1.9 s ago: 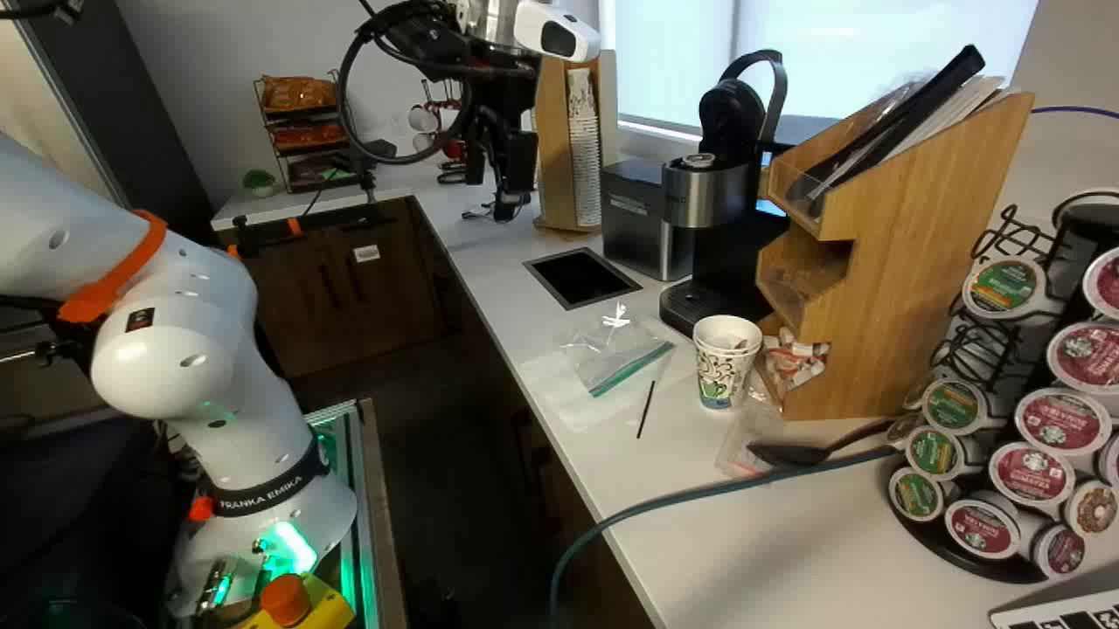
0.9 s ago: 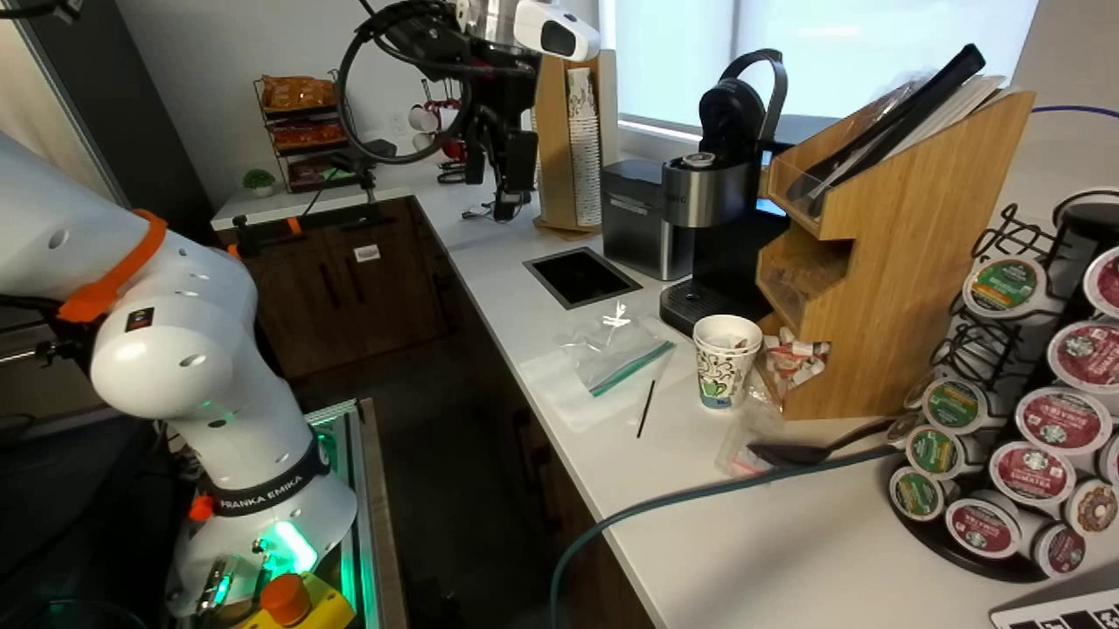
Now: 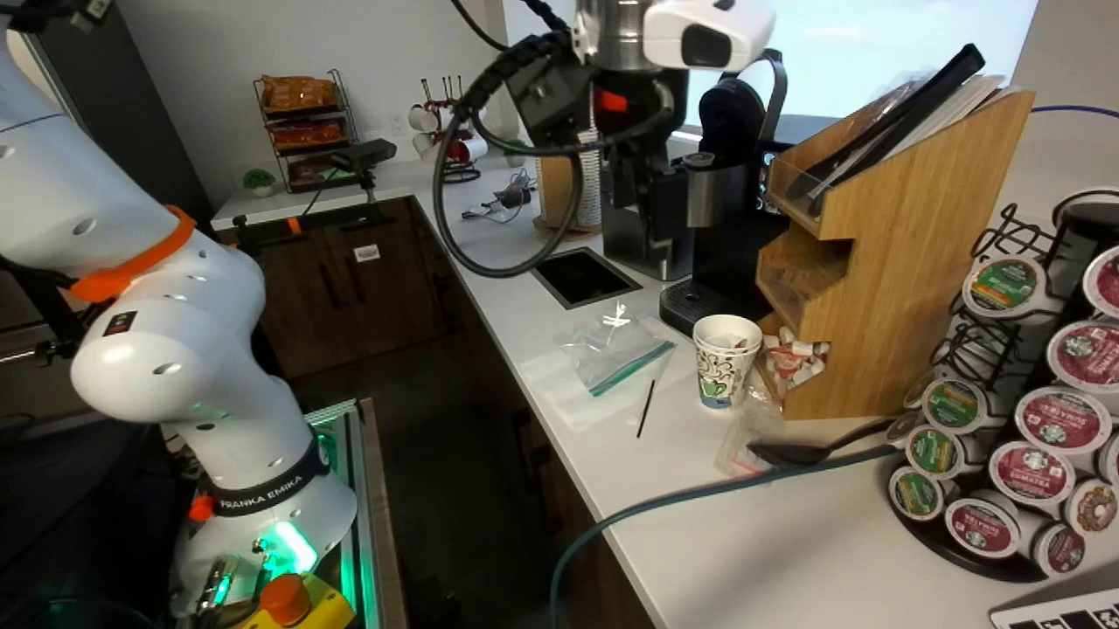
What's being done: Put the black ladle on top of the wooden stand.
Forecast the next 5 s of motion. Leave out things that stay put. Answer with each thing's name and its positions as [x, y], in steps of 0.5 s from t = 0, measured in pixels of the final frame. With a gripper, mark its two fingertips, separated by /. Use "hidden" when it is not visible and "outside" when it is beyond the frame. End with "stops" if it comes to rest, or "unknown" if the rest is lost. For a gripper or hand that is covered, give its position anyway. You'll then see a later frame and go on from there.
black ladle: [834, 444] [834, 444] [834, 444] [834, 444] [834, 444] [834, 444] [834, 444] [835, 443] [838, 439] [842, 435] [849, 425]
gripper: [655, 264]/[625, 214] [680, 295]/[653, 239] [747, 298]/[723, 245] [787, 400]/[767, 343] [802, 417]/[781, 359] [822, 433]/[798, 372] [820, 463]/[802, 400] [824, 468]/[807, 405] [805, 474]/[797, 428] [800, 466]/[799, 456] [791, 449]/[791, 445]

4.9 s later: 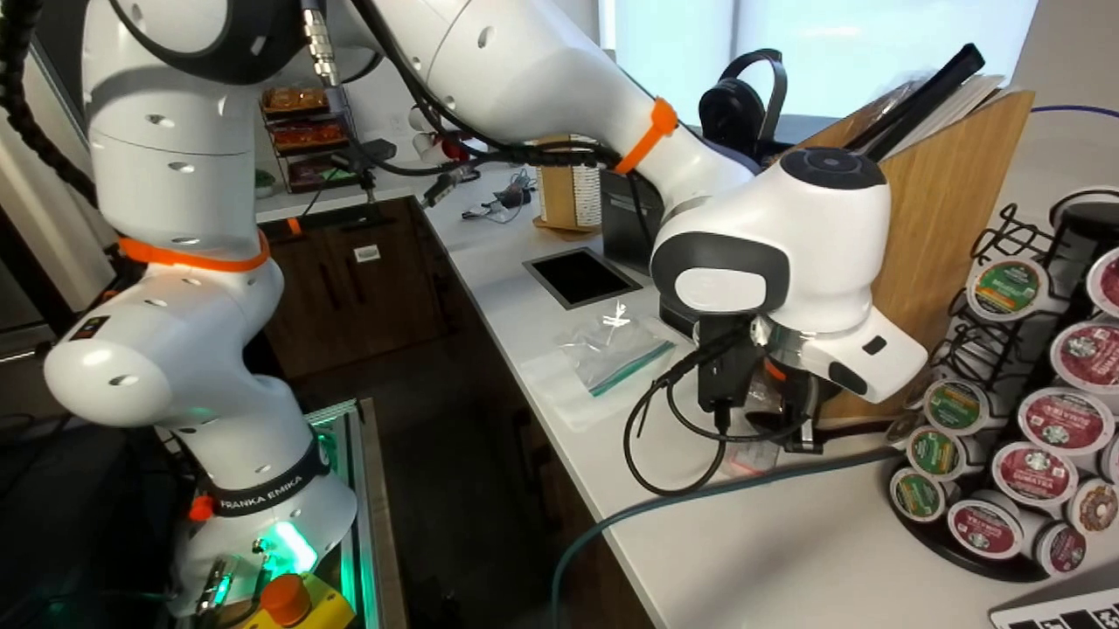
black ladle: [845, 432] [862, 405] [879, 379] [871, 366] [838, 355] [825, 338] [818, 308] [817, 266] [828, 214] [810, 170] [758, 96]
gripper: [792, 452]/[792, 449] [794, 439]/[793, 436] [826, 409]/[825, 406] [820, 409]/[819, 406] [773, 407]/[772, 404] [762, 398]/[761, 395] [743, 351]/[742, 348] [724, 326]/[723, 323] [734, 295]/[734, 292] [705, 229]/[705, 226] [712, 161]/[712, 158]

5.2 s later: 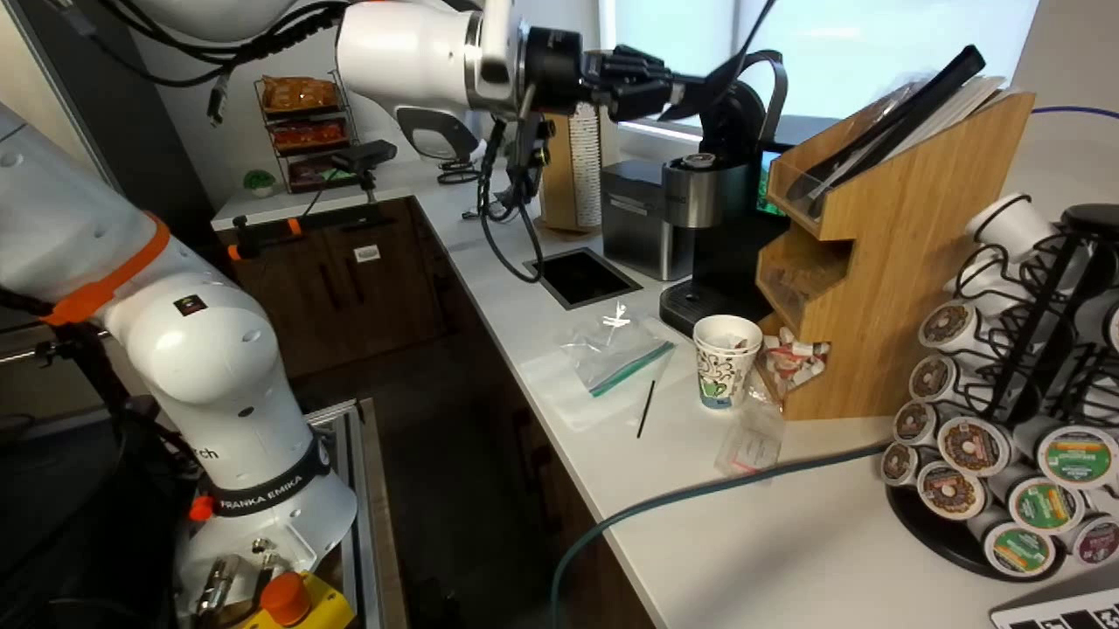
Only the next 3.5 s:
black ladle: [734, 59] [788, 49] [842, 39] [887, 40] [899, 79] [896, 89] [885, 88] [898, 95]
gripper: [708, 89]/[707, 87] [769, 33]/[768, 31] [821, 23]/[819, 20] [877, 78]/[875, 77] [876, 112]/[874, 110] [865, 123]/[863, 122] [865, 111]/[862, 111] [879, 131]/[861, 129]

